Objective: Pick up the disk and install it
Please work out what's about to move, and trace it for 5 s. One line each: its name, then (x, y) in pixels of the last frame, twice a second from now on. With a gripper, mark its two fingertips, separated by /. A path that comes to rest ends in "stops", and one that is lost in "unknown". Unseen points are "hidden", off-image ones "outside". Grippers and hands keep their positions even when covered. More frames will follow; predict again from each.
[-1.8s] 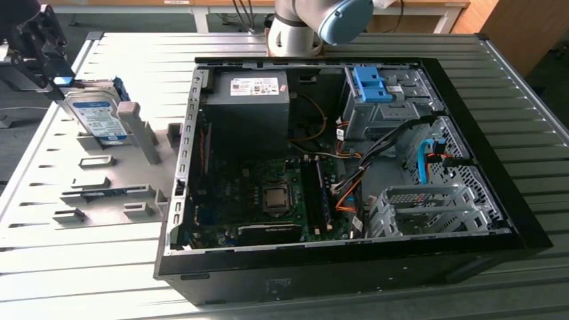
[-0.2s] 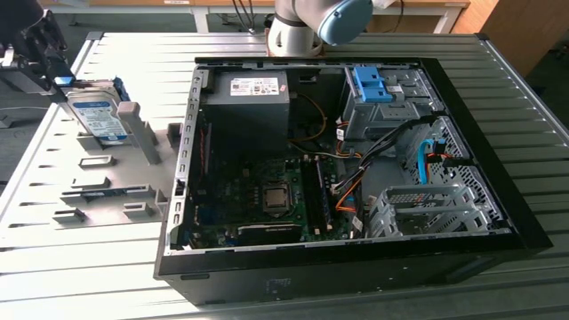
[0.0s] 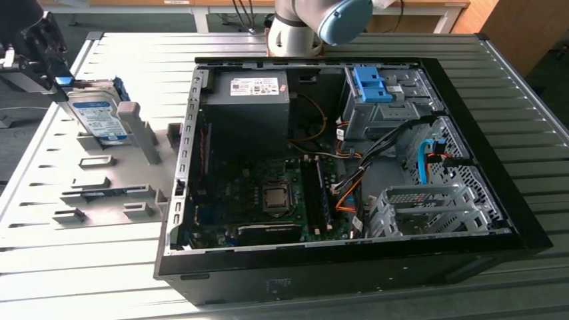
gripper: (71, 82)/(64, 102) (71, 84)/(65, 102) (72, 86)/(66, 102) (72, 89)/(67, 103) (73, 91)/(68, 104) (74, 91)/(69, 105) (76, 91)/(69, 108) (76, 92)/(70, 109) stops

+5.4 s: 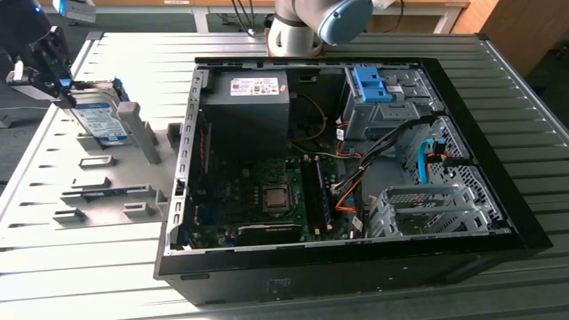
hard disk in blue caddy: (100, 113) (100, 113) (100, 113) (100, 113) (100, 113) (100, 113) (99, 111) (98, 109) (96, 106) (94, 103) (92, 100)
gripper: (76, 97)/(71, 108) (76, 97)/(71, 108) (76, 97)/(71, 108) (76, 97)/(71, 108) (76, 97)/(71, 108) (75, 96)/(71, 107) (73, 94)/(69, 105) (71, 91)/(67, 102) (69, 88)/(65, 99) (67, 84)/(63, 96) (65, 81)/(60, 93)

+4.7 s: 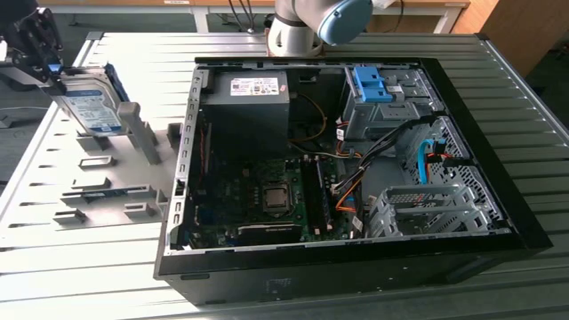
hard disk in blue caddy: (93, 101) (91, 99) (90, 96) (89, 94) (88, 92) (87, 91) (86, 89) (85, 87) (84, 85) (82, 82) (81, 80)
gripper: (67, 83)/(62, 94) (64, 80)/(59, 91) (63, 77)/(57, 88) (61, 74)/(56, 86) (59, 73)/(54, 84) (59, 71)/(53, 83) (57, 69)/(52, 81) (56, 67)/(50, 78) (54, 64)/(48, 75) (52, 61)/(46, 72) (50, 58)/(44, 70)

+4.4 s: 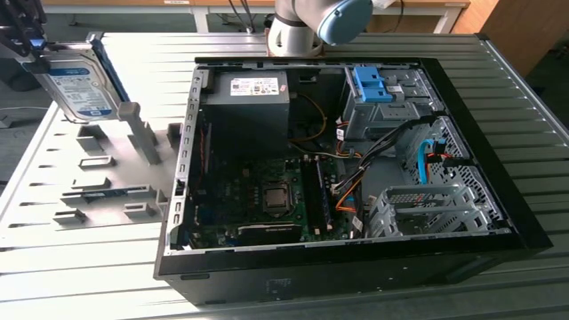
hard disk in blue caddy: (83, 83) (81, 81) (80, 79) (79, 77) (78, 76) (77, 75) (76, 73) (76, 71) (74, 69) stops
gripper: (52, 61)/(46, 73) (50, 59)/(44, 70) (49, 57)/(43, 68) (47, 54)/(41, 66) (47, 53)/(41, 65) (46, 52)/(39, 63) (44, 50)/(38, 61) (43, 47)/(36, 59) (41, 45)/(35, 57) stops

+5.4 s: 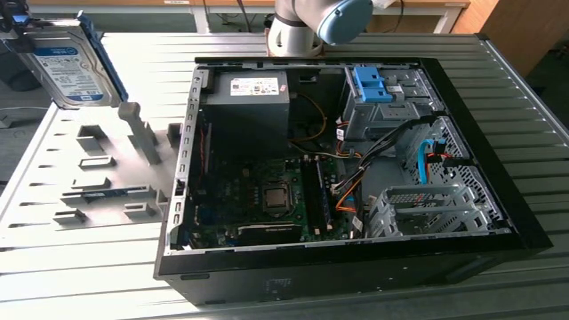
hard disk in blue caddy: (72, 65) (72, 65) (71, 64) (70, 62) (68, 59) (66, 55) (64, 51) (61, 46) (59, 42) (57, 39) (55, 36)
gripper: (39, 41)/(32, 53) (39, 41)/(32, 53) (38, 41)/(32, 52) (36, 37)/(29, 49) (33, 33)/(26, 44) (30, 28)/(23, 39) (27, 24)/(19, 35) (24, 19)/(16, 30) (21, 15)/(13, 26) (18, 11)/(10, 22) (16, 7)/(7, 18)

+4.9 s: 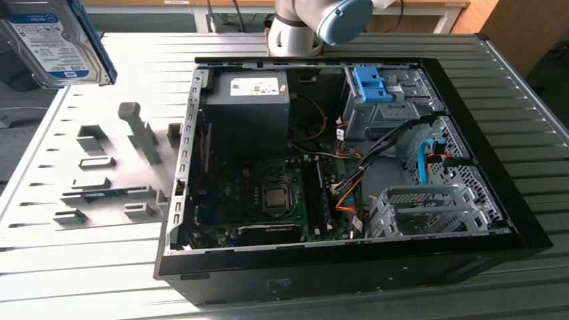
hard disk in blue caddy: (55, 36) (53, 33) (51, 30) (49, 26) (48, 23) (46, 20) (45, 17) (43, 14) (41, 11) (39, 9) (38, 6)
gripper: (16, 8)/(8, 19) (14, 4)/(5, 15) (12, 1)/(3, 12) outside/(1, 9) outside outside outside outside outside outside outside

